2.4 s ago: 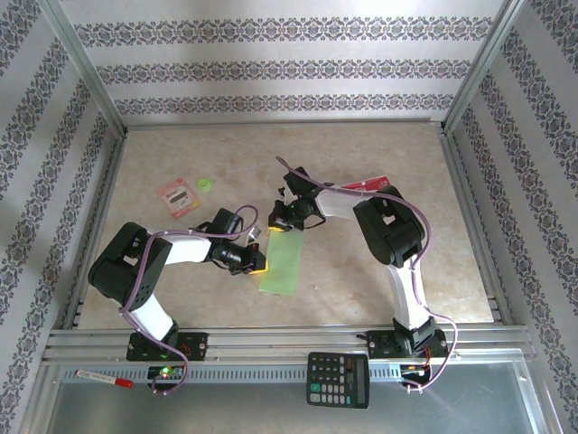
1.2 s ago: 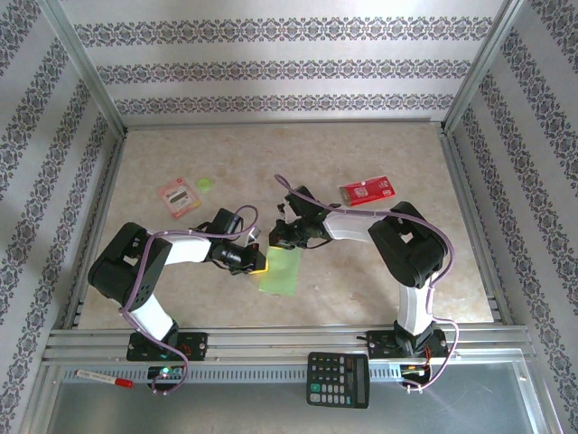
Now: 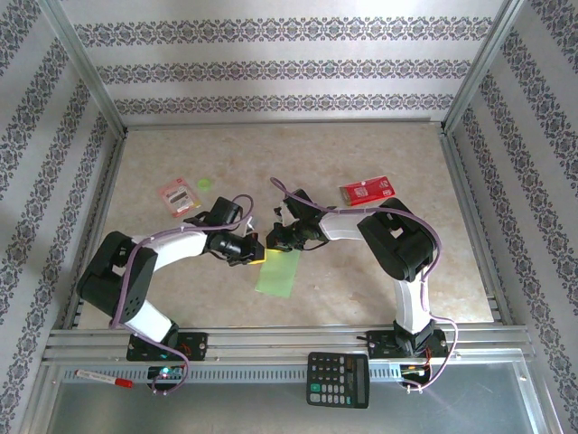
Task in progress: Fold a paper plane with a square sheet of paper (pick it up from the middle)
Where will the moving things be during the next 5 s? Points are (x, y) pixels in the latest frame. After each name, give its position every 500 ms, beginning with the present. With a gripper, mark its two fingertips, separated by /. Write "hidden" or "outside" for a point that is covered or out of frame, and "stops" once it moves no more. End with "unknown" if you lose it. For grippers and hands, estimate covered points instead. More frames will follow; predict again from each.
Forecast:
robot's left gripper: (265, 259)/(265, 259) (267, 264)/(267, 264) (264, 273)/(264, 273) (260, 286)/(260, 286) (257, 295)/(257, 295) (262, 272)/(263, 272) (268, 267)/(268, 266) (268, 269)/(268, 269) (268, 270)/(268, 270) (271, 270)/(271, 270) (281, 266)/(282, 265)
robot's right gripper: (267, 249)/(267, 249) (268, 248)/(268, 248) (268, 248)/(268, 248) (268, 248)/(268, 248) (268, 248)/(268, 248) (269, 248)/(269, 248) (281, 231)/(281, 231) (269, 247)/(270, 247) (268, 246)/(269, 246) (278, 220)/(278, 220) (308, 234)/(313, 235)

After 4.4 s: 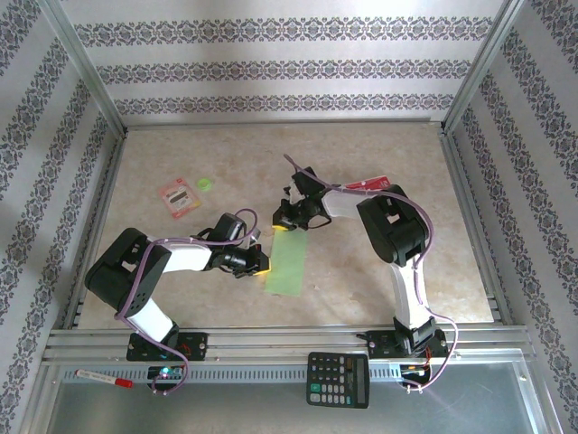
light green paper: (286, 262) (287, 260) (288, 257) (289, 254) (290, 251) stops
robot's left gripper: (270, 270)/(270, 270) (280, 269)/(282, 268) (286, 259)/(287, 259) (280, 245)/(280, 245) stops
robot's right gripper: (275, 225)/(275, 225) (305, 220)/(309, 221) (312, 277)/(321, 278) (308, 277)/(317, 279) (297, 272)/(306, 274) (295, 271)/(303, 272) (291, 267)/(300, 269) (287, 262)/(296, 264) (290, 265)/(300, 267) (296, 269)/(305, 270) (295, 270)/(305, 272)

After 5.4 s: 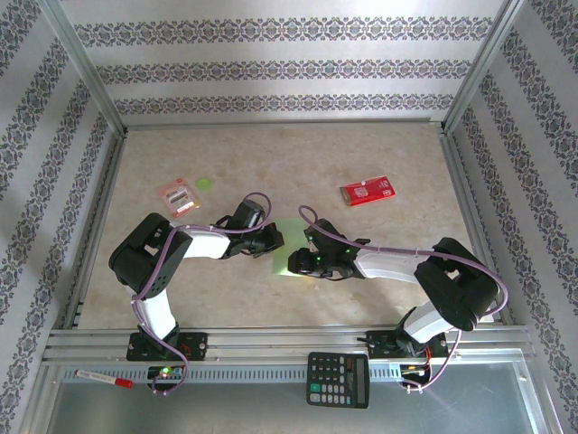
light green paper: (291, 247) (291, 247) (292, 248) (292, 248) (292, 249) (294, 251) (295, 252) (295, 253) (295, 255) (296, 259) (298, 259)
robot's left gripper: (283, 244)/(283, 244) (283, 244)/(283, 244) (283, 244)/(283, 244) (283, 244)/(283, 244) (282, 244)/(284, 243) (278, 251)/(295, 255) (286, 270)/(304, 285) (295, 270)/(301, 275) (299, 272)/(299, 273) (299, 280)/(299, 281) (301, 276)/(301, 276)
robot's right gripper: (290, 267)/(301, 269) (288, 262)/(299, 264) (290, 254)/(303, 257) (291, 246)/(302, 248) (302, 248)/(302, 248) (303, 246)/(303, 246) (303, 248)/(303, 248) (303, 248)/(303, 248) (304, 249)/(306, 251) (308, 236)/(313, 240) (305, 246)/(307, 247)

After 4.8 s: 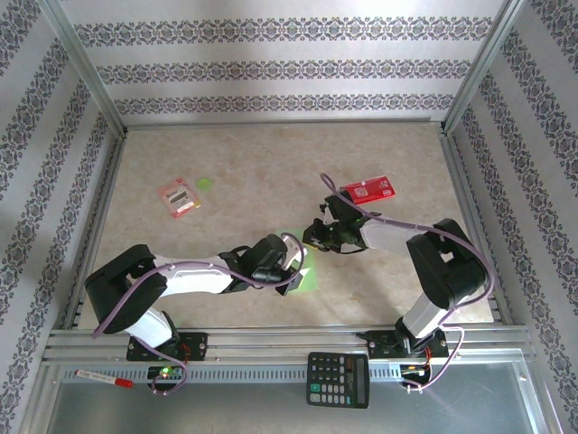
robot's left gripper: (301, 279)/(301, 279) (298, 273)/(298, 273) (292, 271)/(293, 271) stops
robot's right gripper: (304, 241)/(307, 243) (306, 248)/(307, 249) (306, 248)/(307, 248) (306, 248)/(307, 248) (305, 248)/(307, 248) (305, 248)/(307, 249) (304, 248)/(307, 249) (304, 243)/(309, 245) (307, 259)/(311, 260) (306, 276)/(308, 276) (308, 278)/(309, 278)

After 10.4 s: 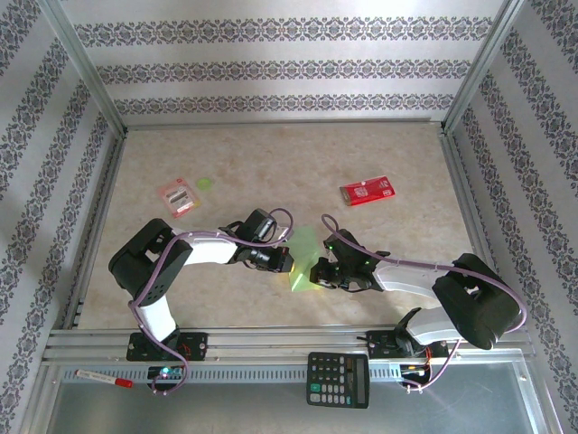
robot's right gripper: (312, 279)/(312, 279) (312, 279)/(313, 279) (316, 278)/(319, 279) (299, 275)/(301, 276) (291, 283)/(293, 283) (292, 283)/(293, 283) (293, 284)/(294, 285) (294, 283)/(295, 284) (291, 277)/(293, 277) (291, 281)/(292, 281) (289, 286)/(290, 286)

